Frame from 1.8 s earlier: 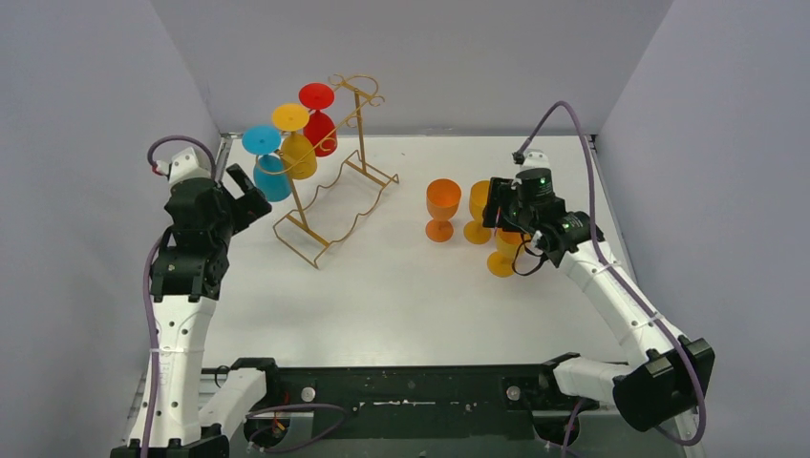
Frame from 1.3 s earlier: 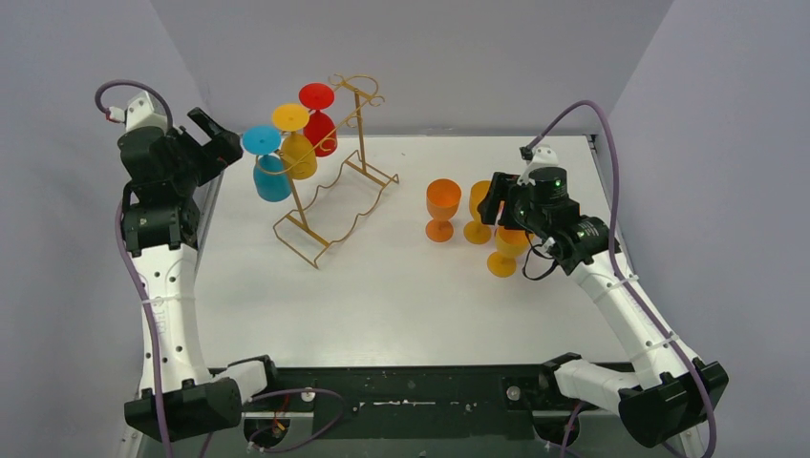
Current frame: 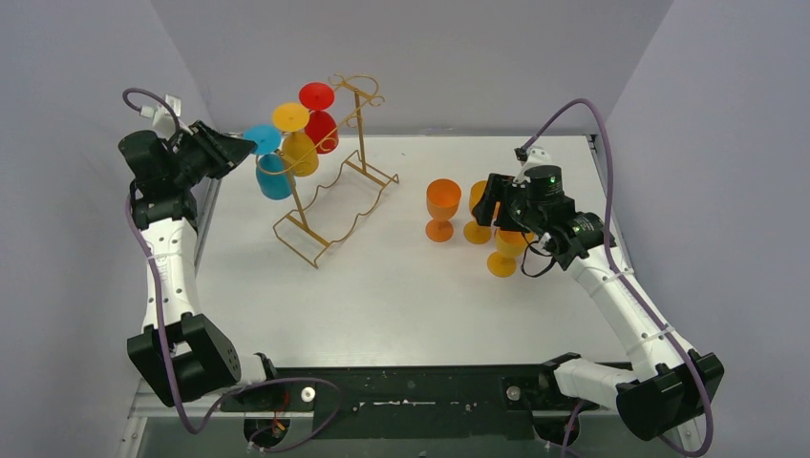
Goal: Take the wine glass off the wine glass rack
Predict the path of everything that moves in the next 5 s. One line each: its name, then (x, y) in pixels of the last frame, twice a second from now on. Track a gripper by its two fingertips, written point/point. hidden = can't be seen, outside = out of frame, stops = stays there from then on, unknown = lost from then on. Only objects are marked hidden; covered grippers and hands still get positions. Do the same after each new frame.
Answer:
blue wine glass: (271, 166) (266, 157) (260, 148) (254, 138) (234, 140) (229, 159) (263, 194) (325, 221) (381, 241) (392, 241) (402, 239)
robot's left gripper: (249, 145)/(254, 142) (254, 134)/(255, 133) (252, 132)/(253, 131) (243, 126)/(243, 125) (231, 124)/(232, 124) (217, 145)/(218, 144) (265, 187)/(266, 187) (320, 217)/(321, 217) (379, 237)/(380, 237) (387, 234)/(388, 234) (388, 234)/(392, 238)
robot's right gripper: (475, 211)/(502, 213) (475, 212)/(501, 214) (474, 212)/(501, 215) (474, 212)/(501, 215) (471, 211)/(499, 213) (467, 208)/(495, 211) (457, 210)/(484, 213) (447, 208)/(469, 212) (422, 221)/(437, 220) (408, 235)/(414, 234) (409, 232)/(410, 232)

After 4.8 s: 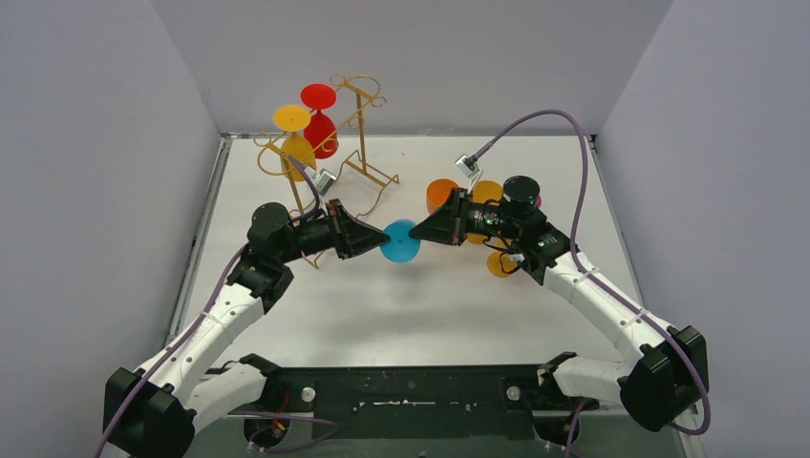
blue wine glass: (400, 242) (406, 234) (409, 233) (408, 233) (405, 223) (400, 220) (407, 251) stops
robot's left gripper: (390, 235)/(390, 236) (393, 244)/(397, 248) (408, 252)/(410, 255) (411, 245)/(412, 246) (412, 246)/(412, 247) (402, 258)/(402, 259) (393, 301)/(393, 303) (388, 304)/(387, 307) (384, 304)/(383, 307) stops
robot's right gripper: (409, 233)/(410, 232) (415, 225)/(416, 225) (417, 226)/(418, 225) (417, 226)/(418, 226) (415, 227)/(418, 225) (424, 209)/(433, 202) (432, 204)/(440, 199) (430, 218)/(430, 214) (420, 232)/(418, 230) stops

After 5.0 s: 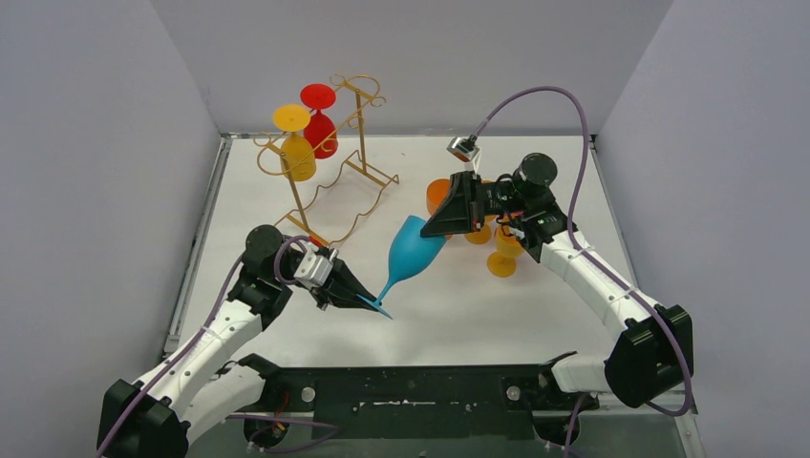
blue wine glass: (408, 257) (406, 255) (405, 252) (423, 245) (448, 245) (464, 246) (470, 247) stops
robot's left gripper: (381, 305)/(379, 307) (384, 289)/(378, 306) (381, 264)/(375, 299) (369, 244)/(377, 275) (363, 229)/(378, 264) (360, 230)/(377, 263) (358, 230)/(376, 262) (352, 225)/(373, 256) (325, 222)/(355, 235) (251, 228)/(291, 214) (195, 210)/(231, 181)
robot's right gripper: (420, 233)/(419, 232) (418, 232)/(417, 232) (415, 232)/(415, 231) (415, 233)/(416, 232) (435, 238)/(438, 237) (456, 232)/(458, 231) (460, 235)/(463, 235) (458, 235)/(462, 234) (449, 235)/(461, 232) (443, 225)/(464, 222) (444, 217)/(474, 212)

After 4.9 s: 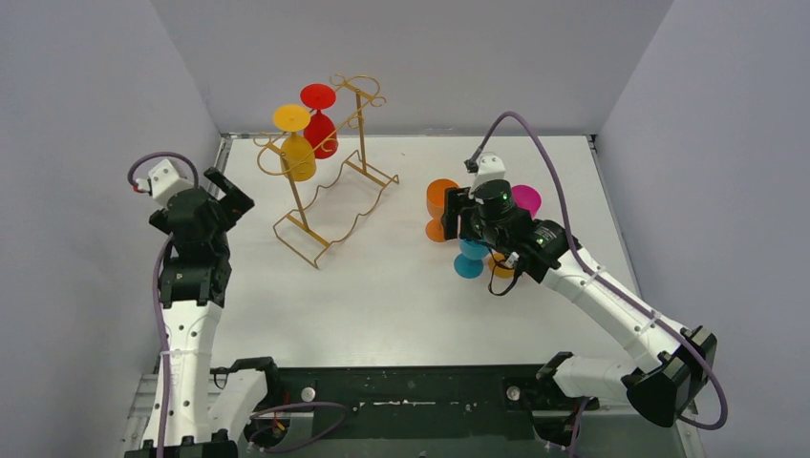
yellow wine glass: (296, 148) (296, 148) (296, 148) (293, 148) (288, 149) (291, 148) (294, 147) (296, 144) (295, 140) (294, 134) (291, 126)
robot's left gripper: (200, 215)/(236, 187) (205, 133)/(231, 112) (251, 108)/(265, 96) (278, 114)/(289, 110) (286, 116)/(296, 113) (275, 113)/(284, 111) (275, 115)/(283, 113) (279, 117)/(283, 115) (281, 117)/(285, 116) (283, 115)/(285, 115) (276, 108)/(277, 107)

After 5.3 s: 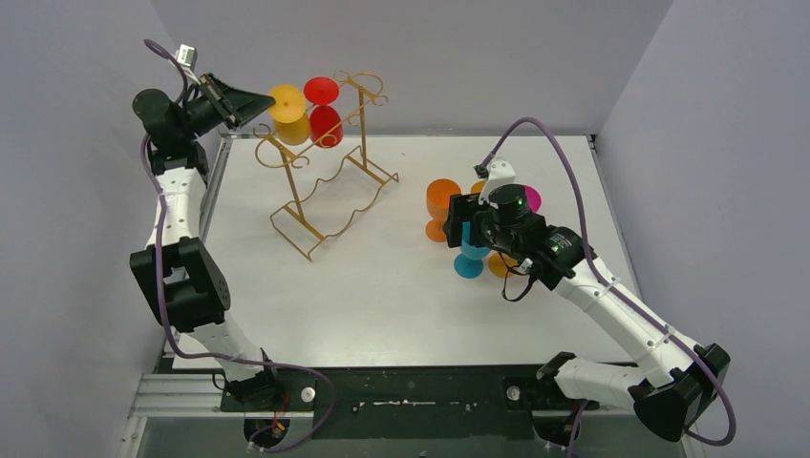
yellow wine glass: (290, 120) (286, 116) (281, 114) (264, 112) (219, 111) (224, 149) (257, 191) (304, 221) (353, 234) (384, 236) (395, 237)
robot's left gripper: (273, 99)/(273, 98) (269, 98)/(270, 97) (264, 96)/(265, 95) (252, 93)/(253, 92) (209, 92)/(209, 91) (214, 142)/(215, 141) (253, 175)/(254, 174) (299, 203)/(300, 202) (366, 226)/(367, 226) (378, 224)/(379, 224) (385, 228)/(386, 228)
robot's right gripper: (445, 227)/(480, 220) (446, 228)/(481, 221) (446, 228)/(481, 221) (446, 228)/(481, 221) (446, 228)/(482, 221) (446, 225)/(481, 218) (441, 221)/(476, 214) (428, 220)/(461, 215) (410, 219)/(430, 215) (404, 225)/(412, 223) (405, 229)/(406, 228)

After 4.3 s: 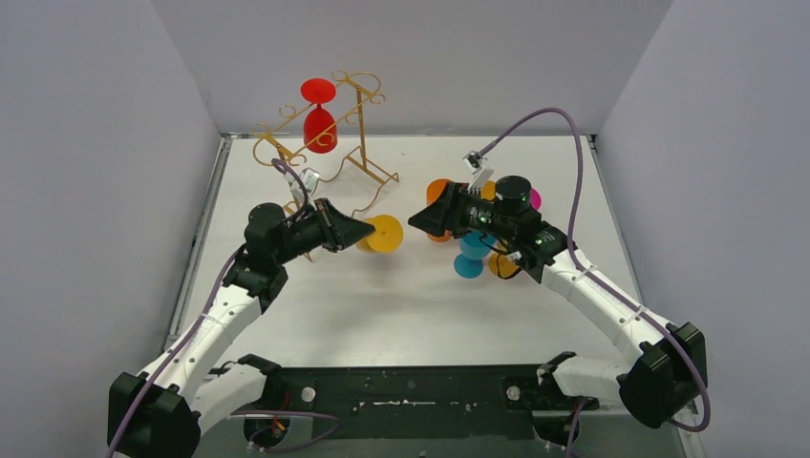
yellow wine glass: (376, 235) (393, 238) (396, 237) (397, 235) (399, 228) (397, 221) (395, 214) (395, 220) (402, 231) (409, 242) (415, 247)
robot's left gripper: (373, 226)/(374, 226) (384, 229)/(385, 229) (386, 227)/(386, 227) (386, 225)/(388, 227) (394, 240)/(397, 244) (397, 238)/(398, 239) (397, 246)/(398, 247) (393, 261)/(393, 262) (390, 285)/(390, 287) (389, 292)/(388, 294) (389, 293)/(388, 295)
robot's right gripper: (409, 220)/(423, 219) (407, 226)/(410, 225) (406, 229)/(407, 228) (407, 226)/(408, 225) (411, 220)/(412, 220) (410, 219)/(411, 218) (410, 221)/(419, 218) (430, 198)/(446, 194) (424, 201)/(431, 197) (428, 206)/(426, 206) (428, 214)/(426, 215)

